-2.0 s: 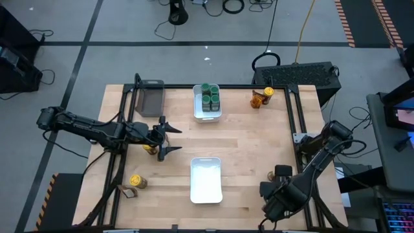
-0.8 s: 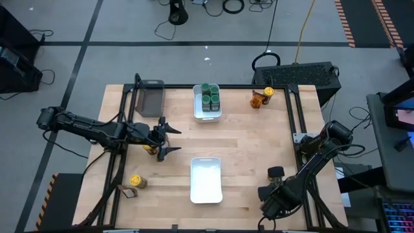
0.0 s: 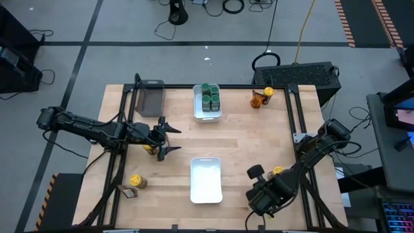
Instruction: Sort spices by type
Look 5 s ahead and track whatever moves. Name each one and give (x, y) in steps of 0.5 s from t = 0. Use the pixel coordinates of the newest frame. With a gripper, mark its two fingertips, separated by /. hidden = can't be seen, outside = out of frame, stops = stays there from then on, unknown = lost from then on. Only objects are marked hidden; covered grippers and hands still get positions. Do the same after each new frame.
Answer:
robot's right gripper: (257, 190)/(257, 190) (257, 191)/(257, 191) (259, 192)/(259, 192) (249, 195)/(249, 195) (247, 199)/(247, 199) (247, 198)/(247, 198) (251, 196)/(248, 193) (253, 195)/(249, 189) (251, 195)/(248, 190) (248, 194)/(245, 189) (247, 192)/(246, 191)

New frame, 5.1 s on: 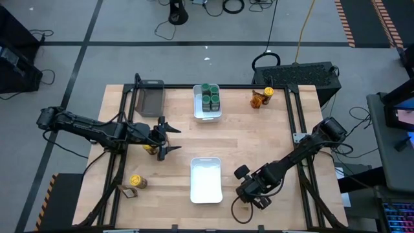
robot's left gripper: (182, 132)/(182, 147) (181, 132)/(182, 147) (182, 132)/(182, 147) (181, 132)/(181, 147) (181, 132)/(182, 147) (181, 132)/(182, 147) (181, 132)/(182, 147) (181, 132)/(182, 147) (181, 132)/(182, 147) (181, 131)/(181, 146) (165, 127)/(172, 136)
robot's right gripper: (246, 193)/(245, 191) (236, 183)/(235, 181) (209, 172)/(208, 170) (204, 170)/(203, 168) (208, 166)/(208, 164) (209, 165)/(209, 163) (210, 165)/(210, 163) (210, 167)/(209, 159) (209, 163)/(207, 155) (215, 154)/(213, 145) (218, 136)/(219, 127)

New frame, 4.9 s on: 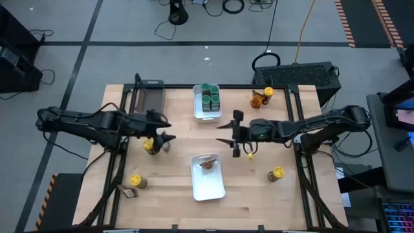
grey-brown spice pouch: (165, 144) (165, 144) (165, 144) (165, 144) (165, 144) (167, 142) (176, 141) (192, 152) (204, 166) (206, 167) (209, 167)
robot's left gripper: (171, 125)/(176, 137) (160, 132)/(170, 138) (159, 134)/(169, 141) (160, 134)/(170, 142) (162, 136)/(168, 141) (167, 138)/(167, 138) (173, 135)/(173, 135) (187, 153)/(187, 153) (198, 171)/(198, 171) (205, 171)/(205, 171) (206, 167)/(206, 167)

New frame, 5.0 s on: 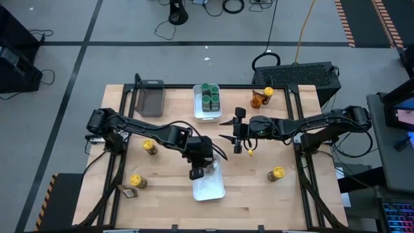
robot's left gripper: (206, 167)/(206, 167) (207, 168)/(207, 168) (207, 167)/(207, 168) (205, 166)/(205, 172) (199, 162)/(198, 169) (178, 146)/(178, 154) (178, 149)/(177, 157) (172, 141)/(172, 149) stops
robot's right gripper: (219, 134)/(220, 125) (219, 134)/(220, 125) (219, 134)/(220, 125) (219, 134)/(220, 125) (219, 134)/(220, 125) (220, 129)/(222, 120) (240, 101)/(246, 95) (255, 94)/(259, 88) (256, 98)/(260, 92) (254, 105)/(258, 99) (256, 103)/(256, 102)

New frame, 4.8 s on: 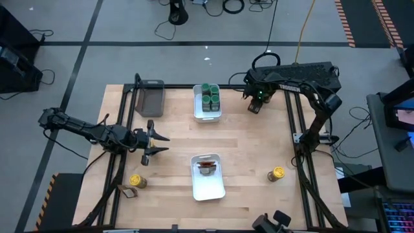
orange spice pouch: hidden hidden (247, 114) (239, 130) (234, 145) (230, 147) (229, 147) (227, 147) (225, 147) (224, 144) (223, 141)
robot's left gripper: (170, 141)/(169, 149) (170, 141)/(169, 149) (170, 142)/(168, 150) (187, 143)/(185, 152) (207, 142)/(207, 151) (221, 136)/(222, 150) (228, 132)/(229, 147) (230, 135)/(230, 149) (230, 135)/(230, 149) (230, 137)/(230, 143) (230, 139)/(230, 139)
robot's right gripper: (256, 104)/(258, 100) (254, 104)/(254, 103) (247, 110)/(247, 109) (241, 130)/(241, 129) (237, 145)/(237, 144) (233, 148)/(233, 147) (232, 148)/(232, 147) (231, 148)/(231, 147) (228, 147)/(228, 147) stops

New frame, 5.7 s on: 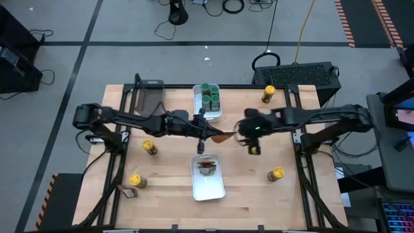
orange spice pouch: (222, 137) (214, 154) (207, 171) (206, 178) (210, 176) (209, 177) stops
robot's left gripper: (222, 133)/(222, 133) (205, 150)/(205, 150) (200, 169)/(200, 169) (204, 174)/(204, 174) (208, 174)/(208, 174) (208, 174)/(208, 175) (207, 172)/(208, 178) (201, 167)/(200, 177) (173, 163)/(170, 173) (157, 159)/(155, 168) (147, 169)/(145, 178)

